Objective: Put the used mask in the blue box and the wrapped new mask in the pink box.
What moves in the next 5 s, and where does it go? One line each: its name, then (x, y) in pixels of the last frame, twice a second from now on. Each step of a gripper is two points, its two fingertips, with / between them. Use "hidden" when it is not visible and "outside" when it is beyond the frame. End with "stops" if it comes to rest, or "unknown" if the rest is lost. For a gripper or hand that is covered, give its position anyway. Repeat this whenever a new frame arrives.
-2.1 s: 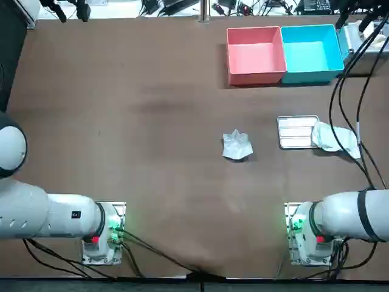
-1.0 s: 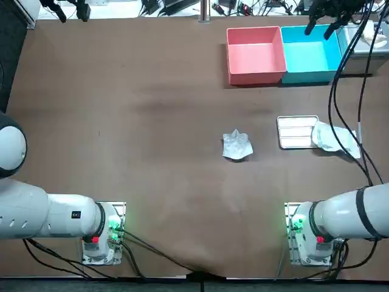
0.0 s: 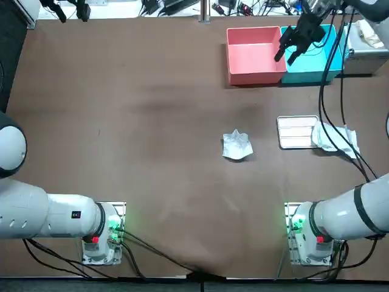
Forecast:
crumpled white used mask: (237, 145) (237, 145) (237, 145) (237, 145) (237, 145) (237, 145) (237, 145) (237, 145) (236, 141) (235, 135) (236, 126)
right gripper: (277, 60)/(289, 64) (265, 81)/(277, 83) (254, 101)/(267, 101) (248, 118)/(260, 116) (243, 131)/(255, 127) (242, 139)/(253, 134) (242, 142)/(252, 136) (243, 142)/(250, 139) (244, 139)/(247, 137) (244, 134)/(247, 131) (245, 125)/(248, 123)

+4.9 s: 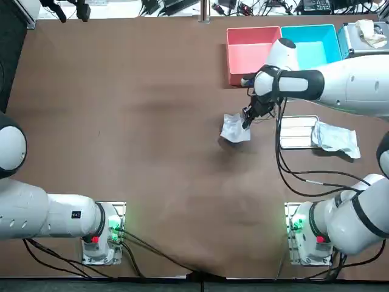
crumpled white used mask: (235, 128) (240, 113) (251, 79) (275, 51) (297, 40) (308, 43) (308, 52) (307, 57) stops
right gripper: (244, 128)/(247, 125) (250, 113)/(253, 111) (262, 80)/(265, 79) (286, 53)/(288, 54) (308, 43)/(310, 43) (317, 46)/(320, 46) (316, 53)/(319, 54) (316, 53)/(323, 56) (319, 46)/(332, 49) (321, 45)/(339, 48) (318, 64)/(338, 64)

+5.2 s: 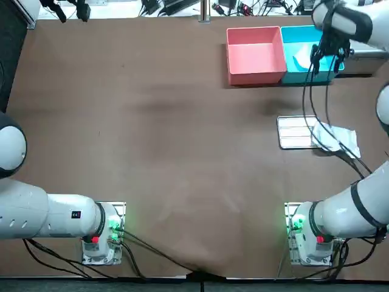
wrapped light blue mask: (336, 139) (336, 139) (336, 139) (336, 139) (336, 139) (336, 139) (336, 139) (336, 139) (337, 139) (340, 137) (342, 123)
right gripper: (316, 74)/(336, 72) (315, 105)/(336, 102) (316, 114)/(337, 111) (317, 123)/(338, 121) (317, 131)/(339, 130) (318, 134)/(341, 133) (318, 136)/(340, 135) (321, 138)/(339, 137) (326, 139)/(333, 138) (334, 132)/(337, 131) (337, 116)/(341, 116)

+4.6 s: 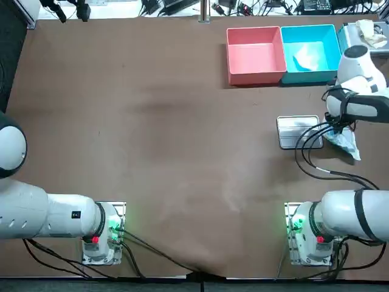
wrapped light blue mask: (341, 137) (342, 120) (328, 80) (298, 49) (282, 44) (268, 44) (256, 46) (251, 56) (250, 61) stops
right gripper: (335, 130)/(339, 130) (338, 113)/(342, 113) (327, 71)/(331, 71) (299, 41)/(302, 42) (283, 36)/(286, 37) (268, 36)/(272, 38) (255, 37)/(260, 39) (248, 39)/(260, 42) (253, 31)/(270, 35) (274, 21)/(292, 24) (296, 15)/(316, 17)

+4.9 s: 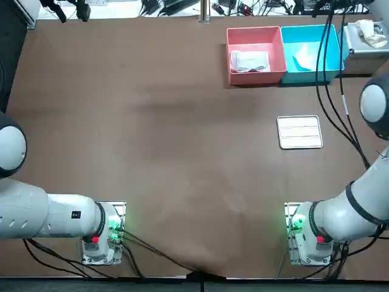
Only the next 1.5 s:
right gripper: (294, 15)/(314, 17) (307, 17)/(328, 20) (320, 20)/(342, 22) (333, 23)/(356, 25)

